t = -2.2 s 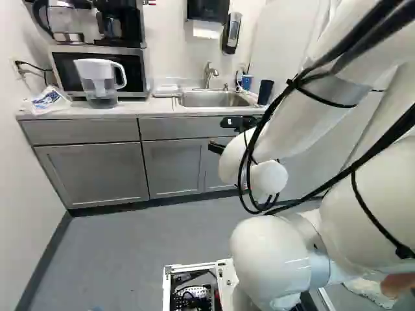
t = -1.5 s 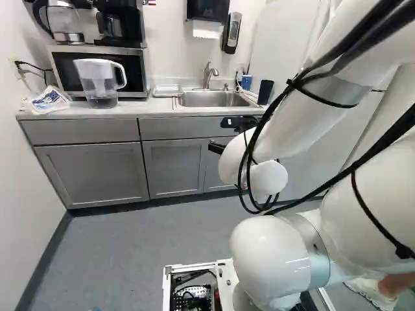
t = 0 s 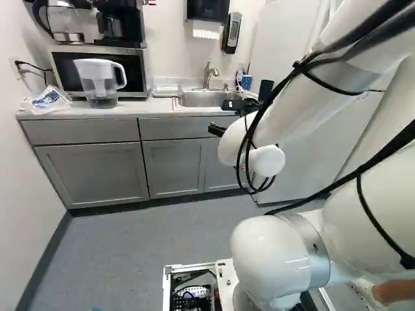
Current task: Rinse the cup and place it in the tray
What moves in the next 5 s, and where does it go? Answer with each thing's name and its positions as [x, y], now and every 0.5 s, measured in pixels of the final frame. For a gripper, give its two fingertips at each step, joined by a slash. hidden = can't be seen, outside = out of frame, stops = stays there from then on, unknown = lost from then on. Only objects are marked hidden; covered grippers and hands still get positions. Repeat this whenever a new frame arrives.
black two-finger gripper: [211, 125]/[244, 126] [211, 118]/[244, 119] [211, 110]/[244, 112] [211, 103]/[244, 104] [211, 98]/[244, 99] [210, 92]/[244, 94] [210, 86]/[244, 87] [210, 80]/[244, 81] [210, 74]/[244, 75] [210, 69]/[244, 70] [210, 63]/[244, 64]

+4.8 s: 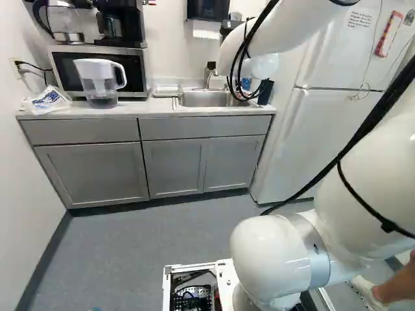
dark blue cup: [265, 92] [265, 92] [265, 92] [265, 92] [265, 92] [268, 93] [271, 95] [275, 98] [281, 102] [281, 104] [280, 106]
metal faucet handle: [207, 67] [207, 67] [207, 67] [207, 67] [207, 67] [207, 67] [206, 67] [206, 68] [207, 69] [202, 70] [196, 71]
black two-finger gripper: [210, 65]/[244, 67] [210, 59]/[244, 61] [210, 54]/[244, 56] [210, 50]/[244, 52] stops

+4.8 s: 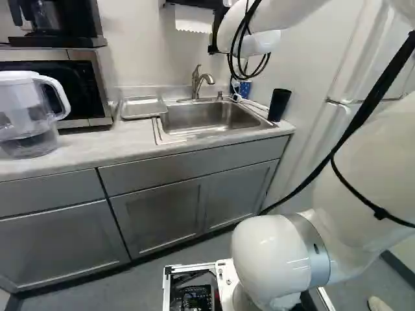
black two-finger gripper: [210, 50]/[244, 52] [210, 50]/[244, 52] [210, 51]/[243, 53] [209, 54]/[240, 55] [208, 58]/[236, 60] [206, 63]/[233, 64] [205, 68]/[230, 69] [203, 67]/[228, 68] [202, 65]/[226, 66] stops

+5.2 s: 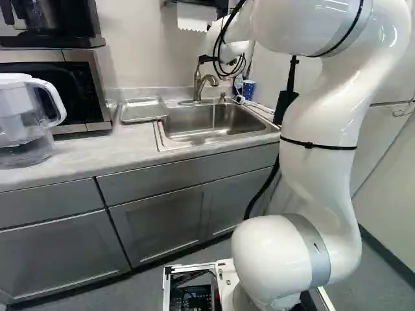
black two-finger gripper: [201, 62]/[226, 64] [202, 63]/[228, 64] [203, 68]/[231, 70] [205, 81]/[235, 82] [206, 89]/[237, 90] [208, 97]/[239, 98] [208, 103]/[240, 105] [205, 99]/[237, 104] [203, 93]/[235, 103] [203, 88]/[235, 101] [204, 86]/[237, 101]

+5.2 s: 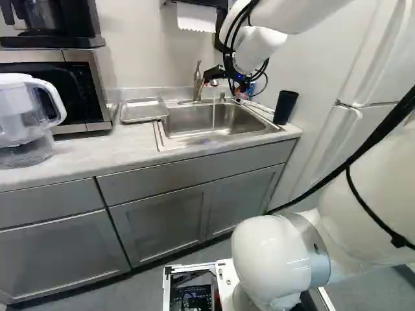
black two-finger gripper: [205, 85]/[237, 100] [207, 86]/[239, 100] [209, 88]/[240, 100] [213, 91]/[246, 102] [220, 95]/[253, 108] [230, 97]/[261, 113] [238, 97]/[266, 115] [247, 98]/[272, 117] [256, 99]/[279, 119] [264, 100]/[285, 121] [268, 100]/[289, 120]

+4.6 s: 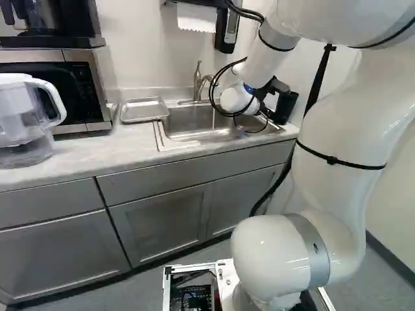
dark blue cup: [285, 108] [285, 108] [285, 108] [285, 108] [285, 108] [285, 108] [285, 108] [285, 108] [286, 105] [286, 101] [285, 93]
black two-finger gripper: [265, 100]/[286, 121] [269, 100]/[290, 120] [269, 98]/[290, 118] [269, 98]/[290, 117] [268, 98]/[290, 116] [269, 98]/[293, 113] [273, 99]/[297, 112] [279, 102]/[297, 111] [281, 100]/[297, 108] [282, 96]/[297, 103] [281, 88]/[297, 94]

